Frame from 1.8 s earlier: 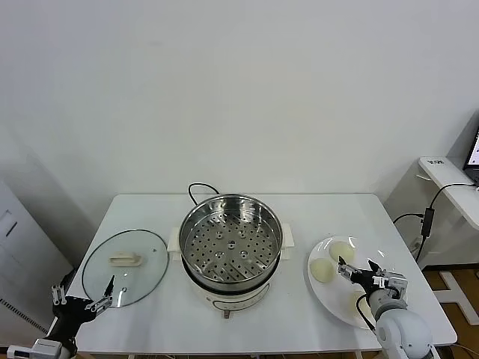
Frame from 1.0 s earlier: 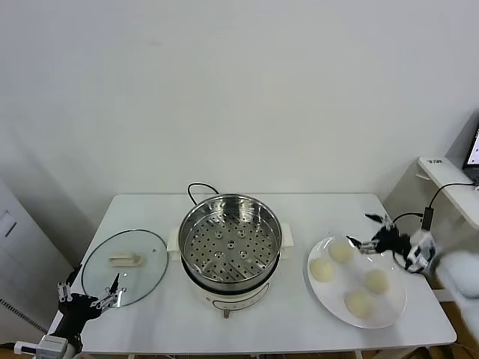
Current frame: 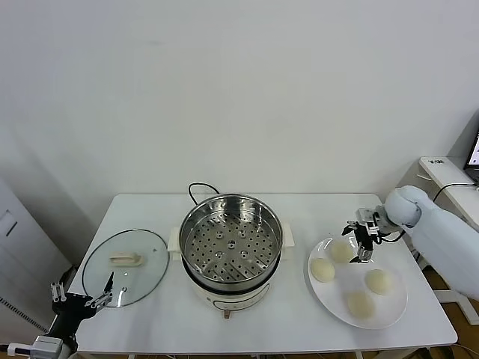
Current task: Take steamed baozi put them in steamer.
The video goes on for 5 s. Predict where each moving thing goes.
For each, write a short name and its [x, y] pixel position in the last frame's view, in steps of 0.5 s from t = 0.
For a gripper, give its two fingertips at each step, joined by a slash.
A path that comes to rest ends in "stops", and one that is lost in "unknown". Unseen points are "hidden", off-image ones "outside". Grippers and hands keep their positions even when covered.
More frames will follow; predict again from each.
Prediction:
white baozi: [341, 252] [341, 252] [341, 248] [303, 215] [266, 193] [237, 212] [234, 220] stops
robot's left gripper: [76, 265]/[112, 272] [74, 267]/[111, 274] [71, 268]/[108, 274] [65, 264]/[103, 271] [59, 262]/[98, 268] [55, 262]/[95, 268] [56, 262]/[95, 268] [55, 263]/[95, 269] [56, 261]/[96, 267] [60, 262]/[99, 268] [60, 265]/[99, 271]
robot's right gripper: [341, 236]/[347, 262] [341, 240]/[346, 261] [340, 234]/[344, 247] [301, 183]/[308, 195] [246, 194]/[258, 202] [227, 213]/[241, 218] [218, 217]/[240, 224] [227, 186]/[249, 206] [292, 186]/[303, 211] [317, 233]/[327, 259] [319, 254]/[328, 280]

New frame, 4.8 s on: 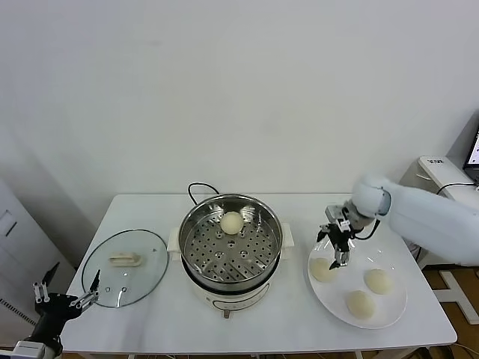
white baozi: [322, 270] [321, 269] [318, 263] [292, 220] [259, 204] [217, 237] [207, 245] stops
robot's left gripper: [60, 264]/[99, 270] [60, 264]/[99, 271] [58, 265]/[97, 271] [59, 261]/[98, 267] [59, 261]/[99, 267] [63, 262]/[102, 268] [64, 262]/[103, 268] [65, 260]/[104, 267] [68, 257]/[106, 264] stops
robot's right gripper: [319, 248]/[329, 274] [317, 256]/[326, 281] [319, 258]/[323, 271] [295, 195]/[298, 207] [238, 210]/[241, 223] [211, 237]/[213, 251] [204, 236]/[206, 258] [230, 209]/[233, 237] [306, 214]/[316, 241] [346, 263]/[359, 291] [351, 286]/[366, 315]

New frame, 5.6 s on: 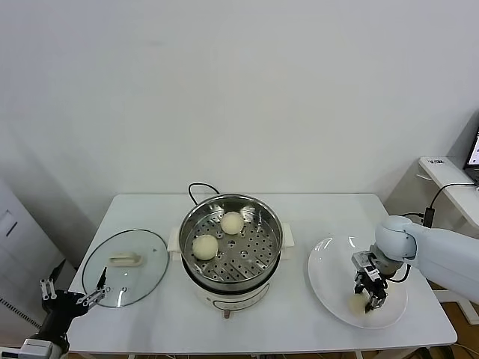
white baozi: [359, 304] [316, 269] [272, 234] [248, 241] [239, 268] stops
white baozi: [378, 281] [378, 281] [378, 281] [378, 281] [378, 281] [378, 281] [378, 281] [378, 281] [378, 281] [377, 281] [350, 256]
robot's left gripper: [67, 260]/[105, 267] [62, 258]/[102, 264] [57, 257]/[97, 263] [53, 260]/[94, 265] [52, 261]/[93, 266] [55, 260]/[95, 265] [59, 256]/[99, 261] [63, 257]/[103, 263] [67, 259]/[106, 266] [63, 261]/[103, 267] [62, 259]/[102, 265]
robot's right gripper: [356, 291]/[362, 303] [319, 211]/[326, 223] [257, 206]/[268, 215] [232, 257]/[246, 260] [226, 269]/[247, 269] [223, 236]/[254, 245] [293, 195]/[308, 220] [361, 243]/[371, 269] [376, 267]/[386, 295] [376, 274]/[383, 295] [353, 243]/[356, 253]

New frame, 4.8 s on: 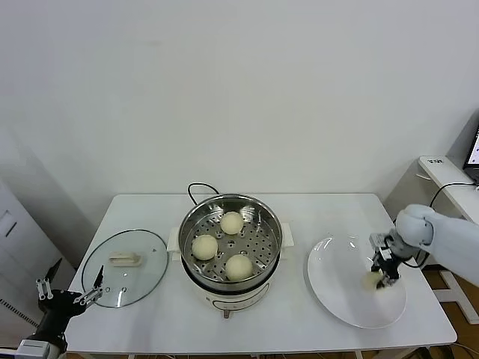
white baozi: [375, 280] [312, 221] [267, 215] [254, 230] [256, 239] stops
robot's left gripper: [63, 259]/[102, 266] [61, 259]/[102, 265] [59, 261]/[99, 266] [60, 260]/[100, 265] [61, 258]/[101, 263] [58, 257]/[99, 262] [63, 249]/[103, 255] [68, 247]/[108, 254] [66, 251]/[106, 258] [85, 251]/[114, 268] [112, 253]/[124, 272]
robot's right gripper: [370, 269]/[374, 280] [306, 204]/[308, 214] [251, 213]/[253, 225] [254, 229]/[255, 242] [256, 228]/[259, 249] [246, 201]/[246, 228] [262, 142]/[243, 161] [324, 166]/[299, 171] [354, 215]/[326, 216] [366, 243]/[337, 244] [372, 252]/[341, 253]

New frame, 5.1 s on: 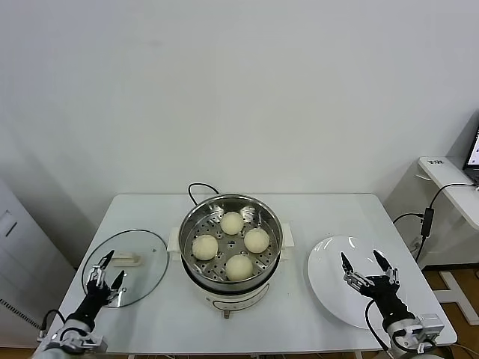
glass lid with white handle: [125, 268] [125, 268] [125, 268] [115, 259] [99, 244] [129, 234] [190, 227] [222, 235] [231, 237] stops
robot's left gripper: [114, 252]/[125, 271] [117, 241]/[123, 260] [119, 238]/[123, 251] [122, 246]/[123, 248] [95, 229]/[96, 230] [113, 198]/[114, 200] [181, 201]/[182, 203] [219, 209]/[219, 210] [226, 209]/[226, 210] [225, 210]/[225, 212] [217, 211]/[221, 223]
robot's right gripper: [373, 253]/[342, 254] [377, 260]/[346, 261] [378, 265]/[346, 266] [377, 267]/[345, 268] [373, 264]/[341, 265] [375, 268]/[344, 269] [387, 277]/[355, 278] [389, 284]/[357, 284] [391, 287]/[359, 287] [390, 285]/[358, 285] [385, 279]/[353, 280]

